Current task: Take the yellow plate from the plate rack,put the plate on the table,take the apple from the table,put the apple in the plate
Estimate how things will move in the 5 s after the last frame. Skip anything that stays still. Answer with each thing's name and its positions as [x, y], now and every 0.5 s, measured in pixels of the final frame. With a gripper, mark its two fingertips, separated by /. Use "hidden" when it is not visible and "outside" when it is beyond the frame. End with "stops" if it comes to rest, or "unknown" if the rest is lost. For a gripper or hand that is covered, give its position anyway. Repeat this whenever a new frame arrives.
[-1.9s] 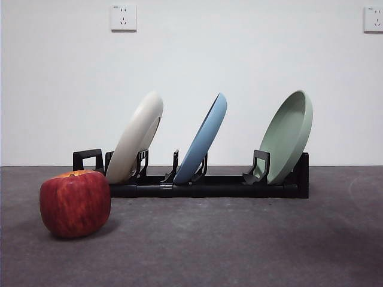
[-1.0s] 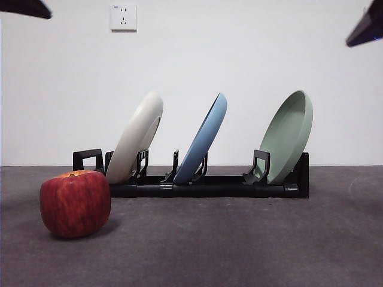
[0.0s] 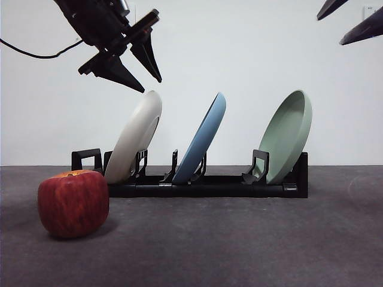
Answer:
pale yellow plate: [135, 138] [135, 137] [135, 132] [135, 34] [166, 0] [204, 74] [224, 190] [216, 214] [213, 222] stops
left gripper: [144, 91]/[160, 81] [141, 101]/[162, 96] [153, 96]/[158, 96] outside outside [260, 77]/[267, 81] [273, 178]/[283, 183] [259, 217]/[282, 235] [229, 126]/[264, 134] outside outside
right gripper: [341, 44]/[318, 19] [342, 45]/[319, 21] [342, 45]/[319, 21] outside outside outside outside outside outside outside [111, 0]/[162, 4]

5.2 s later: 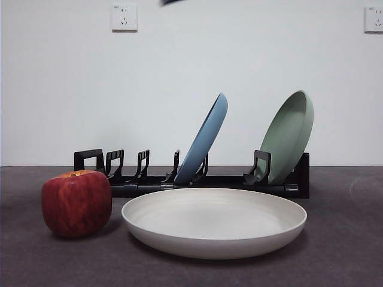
red apple: [75, 204] [75, 204] [75, 204] [102, 150] [167, 64] [223, 59] [218, 181] [217, 197] [213, 199] stops
right gripper: [111, 0]/[162, 4] [30, 117]/[100, 124] [39, 230]/[105, 210] [70, 172]/[129, 160] [137, 79]/[191, 82] [195, 73]/[247, 77] [191, 201]/[241, 192] [189, 218]/[240, 205] [181, 206]/[238, 197] [182, 150]/[232, 151] [209, 54]/[242, 64]

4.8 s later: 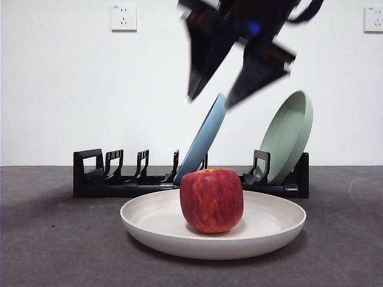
left gripper: outside outside [51, 44]/[54, 38] [45, 89]/[48, 83] [39, 127]/[42, 120] outside outside outside outside outside outside
right gripper: [190, 100]/[227, 109] [232, 1]/[260, 11] [289, 37]/[296, 37] [330, 100]/[328, 94] [344, 135]/[342, 128] [345, 135]/[342, 128] [345, 135]/[342, 128] [345, 135]/[342, 128] [345, 135]/[342, 128] [345, 135]/[342, 128] outside

